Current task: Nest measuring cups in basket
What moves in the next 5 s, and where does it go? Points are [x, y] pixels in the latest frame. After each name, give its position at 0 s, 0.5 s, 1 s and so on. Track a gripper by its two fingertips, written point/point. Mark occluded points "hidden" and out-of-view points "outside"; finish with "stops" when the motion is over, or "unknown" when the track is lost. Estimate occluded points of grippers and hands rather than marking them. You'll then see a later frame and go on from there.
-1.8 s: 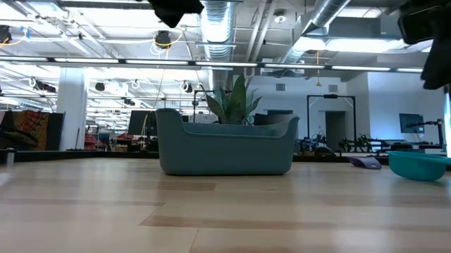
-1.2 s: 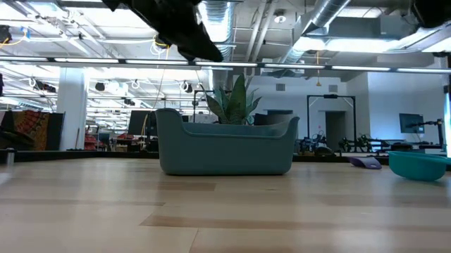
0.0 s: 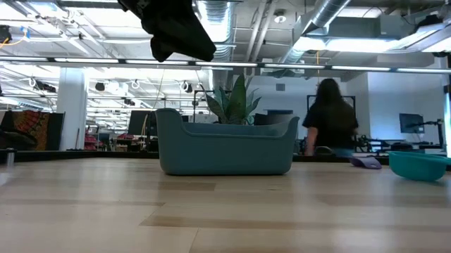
green measuring cup: hidden hidden hidden hidden hidden [366, 63] [329, 43] [298, 35] [292, 38] [287, 37] [280, 37]
robot's left gripper: [217, 56]/[219, 50] [214, 60]/[215, 55] [212, 63]/[213, 58] [216, 58]/[216, 54] [252, 48]/[253, 39] [265, 29]/[266, 16] [272, 23]/outside [267, 24]/outside [255, 18]/outside [262, 25]/outside [261, 30]/[268, 12]
robot's right gripper: outside outside outside outside outside [388, 82]/[385, 82] [311, 50]/[311, 51] [296, 49]/[296, 49] [300, 47]/[300, 47] [292, 49]/[292, 50] [286, 45]/[286, 45]

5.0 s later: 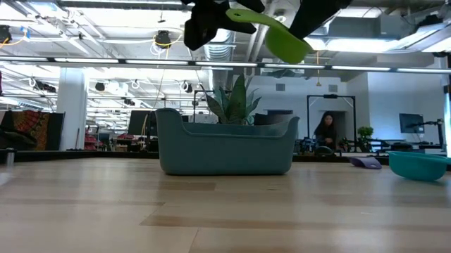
green measuring cup: [280, 37] [270, 36] [253, 43] [195, 39] hidden hidden [7, 38] hidden hidden hidden hidden
robot's left gripper: [261, 30]/[268, 12] [261, 28]/[264, 20] [245, 41]/[245, 41] [187, 48]/[187, 47] outside [0, 36]/[0, 36] outside outside stops
robot's right gripper: [286, 45]/[286, 45] [275, 43]/[275, 43] [267, 34]/[268, 36] [268, 34]/[274, 35] [260, 35]/[267, 39] [254, 27]/[260, 33] [259, 48]/[264, 51] [259, 50]/[263, 54] [259, 50]/[263, 54] [259, 50]/[263, 54] [261, 47]/[265, 51]

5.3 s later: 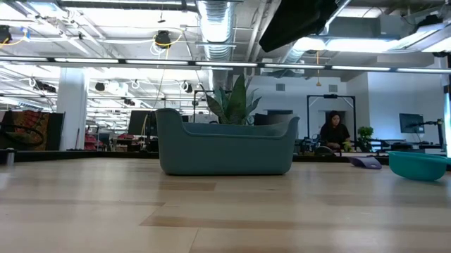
robot's right gripper: [261, 47]/[265, 51] [263, 48]/[266, 52] [263, 49]/[267, 52] [265, 50]/[267, 53] [241, 50]/[244, 55] [246, 50]/[249, 55] [229, 50]/[233, 56] [136, 20]/[142, 35] outside/[18, 28] outside outside/[10, 52]

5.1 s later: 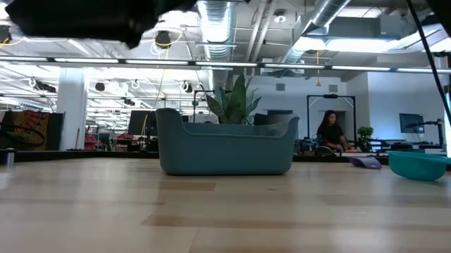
robot's left gripper: outside outside outside [28, 83]/[28, 83] [138, 61]/[138, 61] [217, 90]/[217, 90] [227, 95]/[227, 95] [227, 95]/[228, 95] [227, 95]/[229, 94] [227, 96]/[229, 95] [231, 100]/[233, 99]
robot's right gripper: [19, 16]/[32, 30] [71, 26]/[78, 39] [89, 45]/[94, 55] [184, 36]/[182, 43] [294, 65]/[293, 70] [379, 106]/[380, 107] [390, 126]/[393, 125] [385, 125]/[388, 124] [385, 125]/[387, 124] [390, 129]/[392, 130] [414, 153]/[413, 154]

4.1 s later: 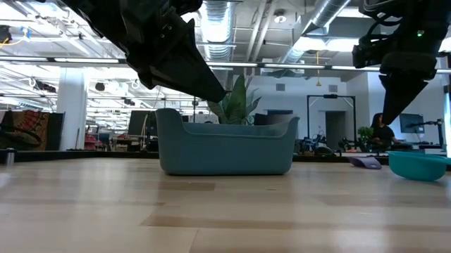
teal measuring cup: [419, 165] [419, 165] [419, 165] [419, 165] [385, 136] [350, 107] [316, 86] [282, 71] [273, 79] [241, 88] [107, 51]
robot's left gripper: [227, 95]/[229, 94] [228, 96]/[230, 95] [231, 100]/[233, 99] [232, 101]/[234, 100] [233, 100]/[235, 99] [258, 77]/[261, 75] [281, 41]/[289, 35] [269, 57]/[280, 52] [271, 58]/[272, 58] [259, 64]/[260, 63] [171, 32]/[172, 31]
robot's right gripper: [385, 125]/[387, 124] [400, 138]/[400, 140] [414, 155]/[413, 156] [409, 152]/[409, 154] [415, 169]/[414, 169] [343, 112]/[344, 113] [294, 83]/[295, 83] [276, 64]/[277, 64] [277, 62]/[278, 63] [276, 51]/[279, 54] [264, 34]/[271, 44]

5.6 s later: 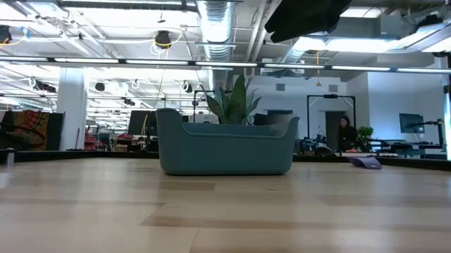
robot's left gripper: outside outside outside outside outside outside outside outside [37, 34]/[32, 22] [134, 90]/[128, 86] [174, 57]/[171, 52]
robot's right gripper: [267, 30]/[274, 41] [267, 29]/[273, 41] [267, 29]/[273, 41] [267, 29]/[273, 41] [267, 29]/[273, 41] [267, 31]/[273, 43] [267, 31]/[273, 43] [271, 36]/[276, 46] [312, 98]/[319, 94] [343, 120]/[352, 116] [364, 147]/[377, 144]

